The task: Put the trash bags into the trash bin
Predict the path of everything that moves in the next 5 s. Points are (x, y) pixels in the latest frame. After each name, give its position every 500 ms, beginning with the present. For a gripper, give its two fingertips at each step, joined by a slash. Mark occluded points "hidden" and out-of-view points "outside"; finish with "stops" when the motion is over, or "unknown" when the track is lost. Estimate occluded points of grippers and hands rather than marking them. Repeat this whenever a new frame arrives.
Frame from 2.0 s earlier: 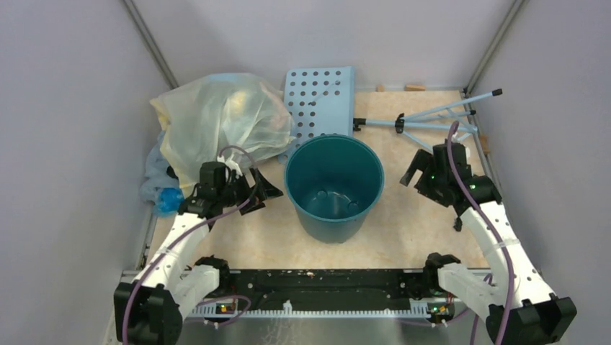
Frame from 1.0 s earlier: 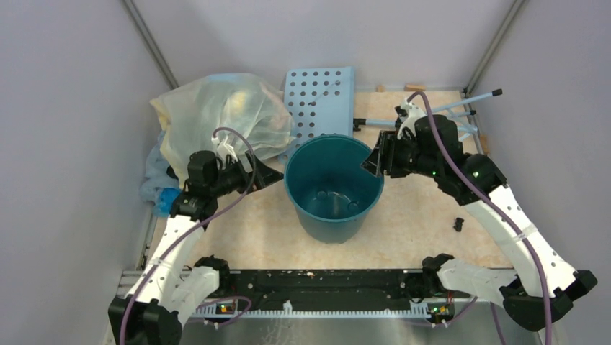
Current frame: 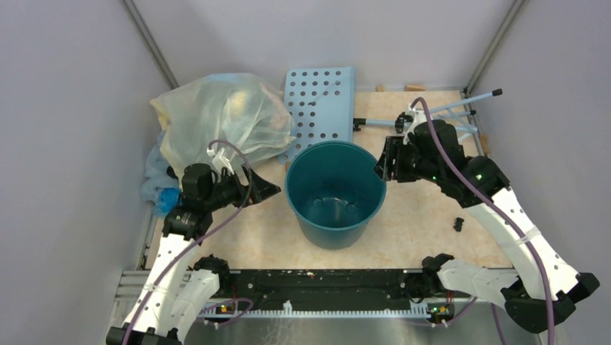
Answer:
teal trash bin: (335, 194) (359, 175) (392, 153) stops
light blue trash bag: (160, 172) (160, 172) (160, 172) (160, 172) (160, 172) (160, 172) (160, 172) (160, 171) (160, 170) (160, 168) (155, 150)
robot's left gripper: (263, 192)/(279, 188) (263, 195)/(279, 189) (263, 194)/(279, 187) (254, 194)/(274, 189) (234, 188)/(257, 177) (186, 159)/(208, 141) (154, 167)/(160, 145) (146, 166)/(153, 144) (162, 172)/(171, 157) (172, 156)/(172, 156) (179, 118)/(179, 117)
robot's right gripper: (374, 168)/(389, 168) (403, 157)/(403, 157) (440, 143)/(440, 143) (418, 131)/(436, 140) (422, 107)/(446, 116) (368, 131)/(384, 131) (336, 140)/(352, 137) (340, 136)/(356, 132) (335, 139)/(351, 134) stops

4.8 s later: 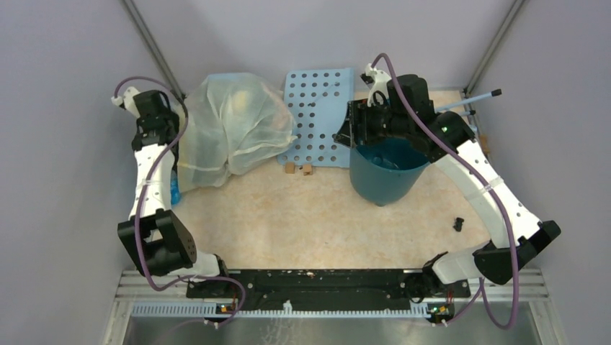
light blue trash bag: (158, 154) (147, 140) (135, 113) (143, 78) (204, 96) (273, 140) (309, 160) (327, 167) (330, 167) (326, 164) (323, 163)
robot's left gripper: (175, 120)/(175, 120) (159, 123)/(160, 123) (135, 116)/(137, 114) (109, 76)/(112, 73) (198, 92)/(199, 90) (263, 133)/(264, 131) (314, 151)/(314, 151) (327, 153)/(327, 153) (326, 150)/(326, 150) (315, 147)/(315, 147) (315, 150)/(315, 150)
robot's right gripper: (335, 139)/(351, 134) (334, 139)/(350, 135) (334, 140)/(350, 136) (334, 141)/(351, 137) (333, 139)/(351, 134) (339, 142)/(357, 137) (339, 138)/(356, 133) (340, 153)/(355, 145) (336, 147)/(351, 138) (348, 140)/(365, 131) (343, 143)/(349, 139)

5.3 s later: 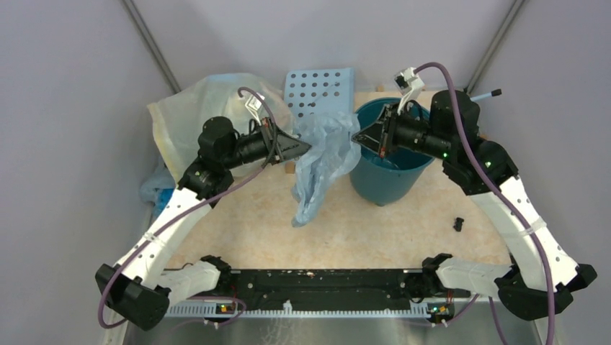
light blue trash bag: (324, 161) (308, 173) (339, 181) (340, 189) (336, 187) (333, 186) (325, 184) (308, 183) (286, 194) (290, 199) (296, 202)
robot's left gripper: (311, 146)/(311, 146) (256, 168)/(257, 168) (246, 171)/(266, 161) (272, 188)/(291, 180) (280, 208)/(301, 198) (289, 197)/(302, 191) (265, 183)/(265, 183) (238, 162)/(238, 162) (259, 157)/(259, 157) (263, 165)/(263, 165) (265, 172)/(265, 172)
robot's right gripper: (352, 137)/(352, 137) (378, 126)/(378, 126) (355, 133)/(355, 133) (350, 137)/(350, 137) (349, 137)/(349, 137) (350, 137)/(350, 137) (367, 133)/(367, 133) (369, 134)/(376, 134) (316, 164)/(317, 163) (288, 203)/(288, 203) (276, 202)/(276, 202)

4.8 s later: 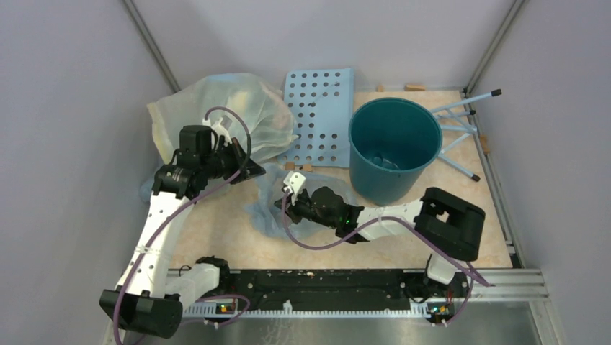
light blue trash bag: (296, 202) (297, 203) (294, 189) (292, 188) (290, 186) (299, 181) (315, 188) (309, 192) (300, 193) (288, 195) (287, 195)
robot's left gripper: (264, 170)/(264, 170) (270, 163)/(270, 163) (278, 128)/(278, 128) (270, 147)/(270, 147) (270, 152)/(270, 152) (260, 165)/(260, 165) (262, 170)/(262, 170) (254, 182)/(254, 182) (251, 195)/(251, 195) (260, 194)/(260, 194) (269, 157)/(269, 157)
robot's right gripper: (276, 202)/(276, 202) (278, 214)/(278, 214) (282, 219)/(282, 219) (282, 212)/(282, 212) (282, 182)/(282, 182) (304, 179)/(304, 179) (327, 170)/(327, 170) (322, 186)/(322, 186) (279, 184)/(279, 184) (258, 199)/(258, 199) (257, 201)/(257, 201)

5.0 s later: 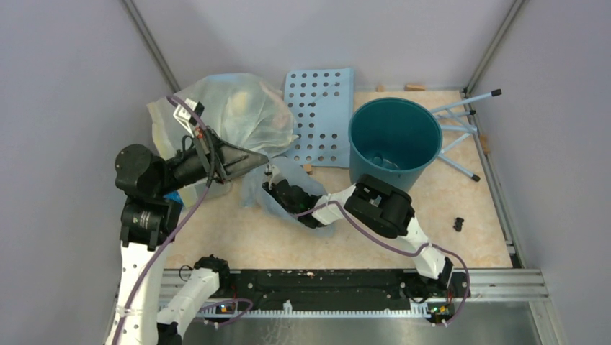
light blue trash bag: (287, 195) (289, 191) (285, 185) (295, 194) (279, 206) (272, 215) (274, 216) (277, 210) (276, 176) (293, 149) (324, 154)
robot's left gripper: (268, 155)/(268, 155) (266, 162)/(266, 162) (238, 143)/(238, 143) (236, 149)/(236, 149) (218, 174)/(218, 174) (211, 206)/(211, 206) (215, 223)/(215, 223) (221, 229)/(221, 229) (205, 197)/(205, 197) (221, 150)/(221, 150) (260, 139)/(260, 139)
robot's right gripper: (257, 201)/(257, 201) (267, 196)/(268, 195) (280, 199)/(285, 194) (282, 181)/(299, 163) (313, 187)/(333, 172) (310, 201)/(333, 192) (301, 183)/(326, 185) (305, 187)/(313, 188) (294, 166)/(294, 166) (354, 95)/(354, 95) (428, 123)/(428, 123)

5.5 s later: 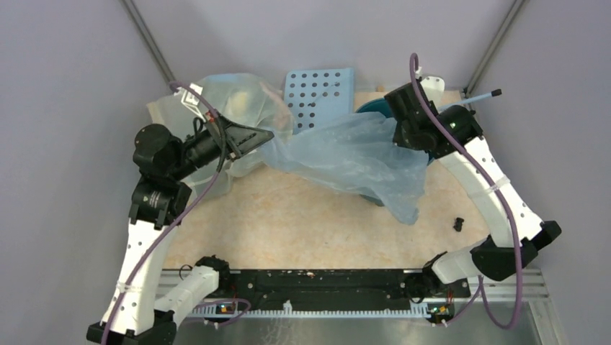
light blue trash bag: (353, 159) (373, 158) (377, 157) (380, 154) (380, 149) (380, 143) (381, 138) (383, 134) (386, 130) (391, 126) (393, 124)
robot's left gripper: (274, 131)/(274, 131) (339, 140)/(339, 140) (360, 114)/(360, 114) (372, 92)/(372, 92) (385, 76)/(385, 76) (365, 57)/(365, 57) (359, 83)/(359, 83) (360, 75)/(360, 75) (369, 79)/(369, 79) (353, 81)/(353, 81) (323, 91)/(323, 91)
robot's right gripper: (406, 136)/(406, 136) (410, 147)/(415, 148) (394, 120)/(415, 121) (372, 129)/(394, 124) (378, 137)/(401, 130) (401, 128)/(405, 128) (409, 117)/(430, 120) (402, 128)/(426, 128) (427, 137)/(427, 137) (452, 117)/(452, 117) (475, 125)/(477, 126)

